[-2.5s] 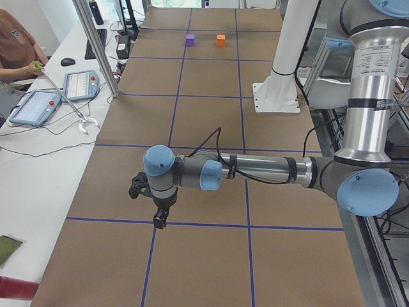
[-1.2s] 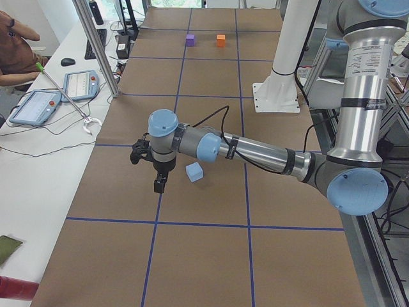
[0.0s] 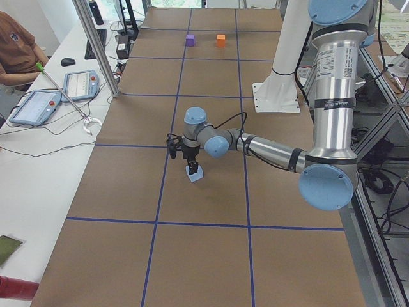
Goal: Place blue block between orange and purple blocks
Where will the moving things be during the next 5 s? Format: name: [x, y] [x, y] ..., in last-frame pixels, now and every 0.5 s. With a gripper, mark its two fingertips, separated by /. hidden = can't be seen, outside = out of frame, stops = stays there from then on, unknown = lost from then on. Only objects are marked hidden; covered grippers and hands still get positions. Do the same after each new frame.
light blue block: [194, 171] [194, 171] [194, 171] [194, 170] [194, 168] [193, 145] [195, 108] [197, 89] [198, 88] [199, 92] [199, 93]
left gripper: [194, 173]/[191, 166] [197, 176]/[192, 168] [199, 178]/[192, 169] [199, 174]/[193, 167] [199, 171]/[193, 166] [197, 148]/[193, 143] [197, 112]/[195, 107] [198, 93]/[197, 88] [199, 90]/[199, 86] [199, 94]/[199, 90] [197, 90]/[198, 86]

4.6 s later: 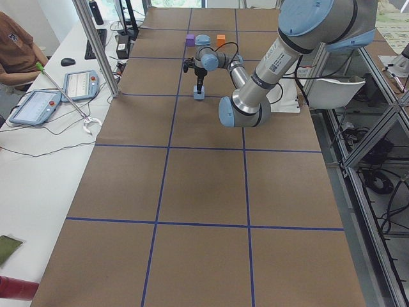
light blue block: [199, 93] [199, 93] [199, 93] [199, 93] [199, 93] hidden [199, 93] [199, 89] [198, 84] [198, 79] [195, 43]
left gripper: [199, 94]/[199, 91] [196, 90]/[198, 86] [192, 101]/[193, 97] [187, 114]/[188, 110] [182, 128]/[183, 123] [173, 146]/[176, 141] [168, 159]/[171, 154] [163, 169]/[167, 163] [159, 178]/[162, 172] [154, 186]/[158, 180] [153, 203]/[157, 196]
right gripper: outside outside outside outside [197, 57]/[198, 53] [196, 77]/[197, 73] [197, 90]/[198, 86] [198, 91]/[198, 86] [198, 87]/[198, 82] [198, 82]/[198, 77] [196, 47]/[196, 42]

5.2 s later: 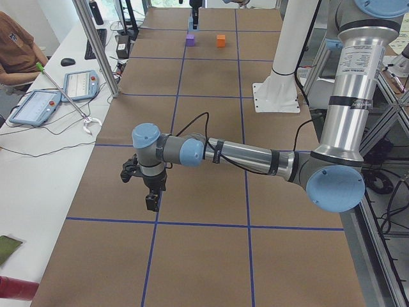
light blue block: [194, 24] [196, 20] [198, 22] [200, 27] [202, 32] [204, 37] [205, 40] stops
right gripper: [195, 29]/[195, 24] [197, 24]/[197, 19] [199, 26]/[198, 21] [200, 31]/[200, 27] [202, 36]/[202, 31] [204, 40]/[204, 36] [206, 44]/[205, 39] [206, 44]/[205, 39] [206, 44]/[205, 39] [206, 44]/[205, 38] outside

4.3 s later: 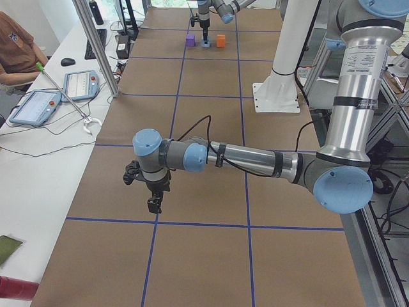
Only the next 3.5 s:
left gripper: [155, 213]/[158, 206] [155, 213]/[158, 206] [155, 213]/[158, 206] [156, 217]/[159, 210] [158, 223]/[162, 216] [161, 228]/[164, 221] [162, 232]/[166, 224] [162, 232]/[166, 224]

